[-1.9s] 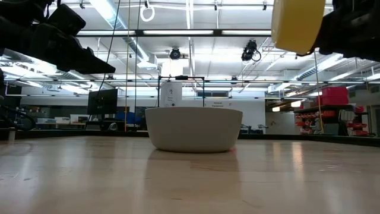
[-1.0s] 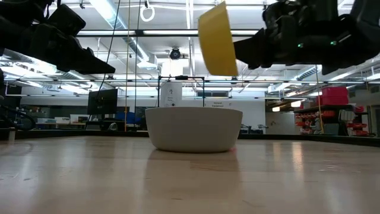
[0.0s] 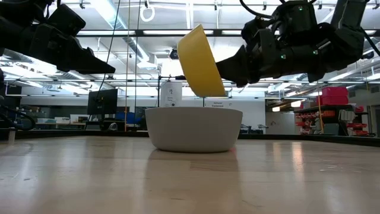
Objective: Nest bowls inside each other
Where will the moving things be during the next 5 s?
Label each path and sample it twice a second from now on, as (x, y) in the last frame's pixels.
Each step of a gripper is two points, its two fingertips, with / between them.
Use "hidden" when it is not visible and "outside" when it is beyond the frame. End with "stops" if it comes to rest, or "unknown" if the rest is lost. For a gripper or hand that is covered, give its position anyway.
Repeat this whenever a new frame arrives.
yellow bowl: (199, 62) (182, 69) (185, 78) (190, 80) (195, 82) (199, 84) (202, 85) (204, 92) (202, 102) (203, 109) (204, 115)
robot's right gripper: (205, 71)/(205, 71) (189, 75)/(189, 75) (189, 83)/(189, 83) (195, 90)/(195, 90) (200, 96)/(200, 96) (199, 90)/(199, 90) (201, 91)/(201, 91) (201, 98)/(201, 98) (199, 104)/(199, 104) (201, 105)/(201, 105) (204, 117)/(204, 118)

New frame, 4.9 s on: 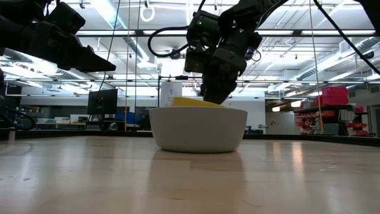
robot's left gripper: (115, 68)/(110, 66) (115, 69)/(110, 66) (115, 69)/(110, 66) (115, 69)/(109, 66) (115, 69)/(110, 66) (116, 66)/(111, 62) (106, 80)/(95, 73) (67, 81)/(44, 69) outside outside outside
robot's right gripper: (204, 117)/(204, 117) (204, 109)/(201, 113) (200, 101)/(199, 103) (194, 31)/(194, 35) (249, 11)/(247, 13) (284, 46)/(279, 49) (291, 61)/(284, 65) (294, 62)/(286, 67) (297, 60)/(286, 66) stops

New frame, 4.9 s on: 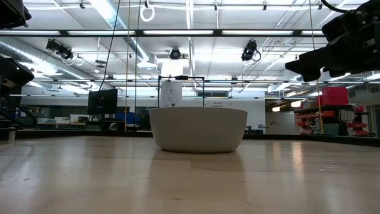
purple bowl: hidden hidden hidden hidden hidden hidden (15, 82) (14, 25) (3, 10) (15, 15) (53, 31)
robot's left gripper: outside outside outside outside outside outside (48, 74)/(48, 74) (43, 26)/(43, 26) (13, 4)/(13, 4) (49, 16)/(49, 16) (91, 42)/(91, 42)

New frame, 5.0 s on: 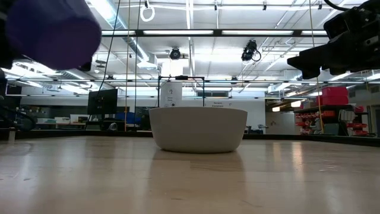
purple bowl: (53, 31) (109, 37) (160, 41) (186, 50) (197, 62) (197, 68) (198, 72) (199, 77) (199, 81) (200, 86) (202, 92)
robot's left gripper: (91, 42)/(91, 42) (132, 45)/(132, 45) (183, 45)/(183, 45) (207, 53)/(207, 53) (213, 70)/(213, 70) (212, 75)/(212, 75) (215, 78)/(215, 78) (214, 82)/(214, 82) (218, 81)/(218, 81) (214, 90)/(214, 90) (215, 90)/(215, 90)
robot's right gripper: (298, 56)/(287, 62) (299, 57)/(286, 63) (301, 59)/(286, 66) (302, 62)/(286, 70) (303, 64)/(286, 72) (301, 64)/(287, 71) (300, 65)/(288, 71) stops

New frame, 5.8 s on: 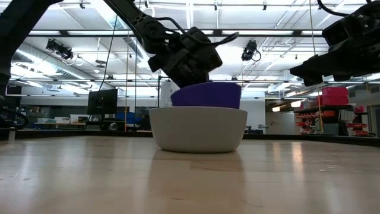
purple bowl: (206, 102) (204, 115) hidden hidden hidden hidden hidden hidden hidden hidden hidden
robot's left gripper: (222, 108)/(222, 108) (219, 117)/(219, 117) (222, 108)/(215, 99) (226, 89)/(223, 83) (221, 96)/(220, 90) (220, 118)/(220, 113) (217, 119)/(218, 115) (209, 115)/(211, 110) (209, 126)/(210, 122) (207, 129)/(208, 127) (204, 129)/(205, 129)
robot's right gripper: (302, 66)/(290, 71) (305, 68)/(290, 74) (306, 68)/(289, 75) (308, 67)/(290, 75) (308, 66)/(289, 74) (309, 64)/(292, 72) (308, 64)/(293, 71) (306, 64)/(294, 69) stops

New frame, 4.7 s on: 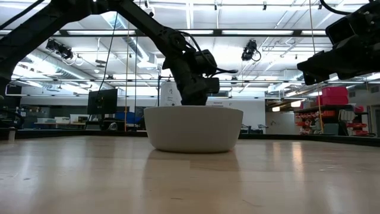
red bowl: hidden hidden hidden (206, 56) (182, 51) (185, 57) (197, 76) (192, 82) (192, 88) (199, 97) (202, 102)
robot's left gripper: (205, 130)/(206, 128) (204, 129)/(204, 129) (227, 94)/(227, 94) (194, 45)/(194, 45) (170, 38)/(170, 38) (166, 30)/(166, 30) (183, 64)/(183, 64) (184, 74)/(184, 74) (176, 72)/(176, 72) (179, 81)/(179, 81) (187, 89)/(187, 89)
robot's right gripper: (307, 63)/(297, 68) (308, 63)/(296, 68) (311, 66)/(296, 73) (312, 63)/(294, 70) (307, 54)/(291, 66) (331, 38)/(302, 52) (332, 39)/(301, 53) (331, 39)/(302, 52) (329, 40)/(304, 52) (327, 41)/(306, 52) (326, 46)/(308, 56)

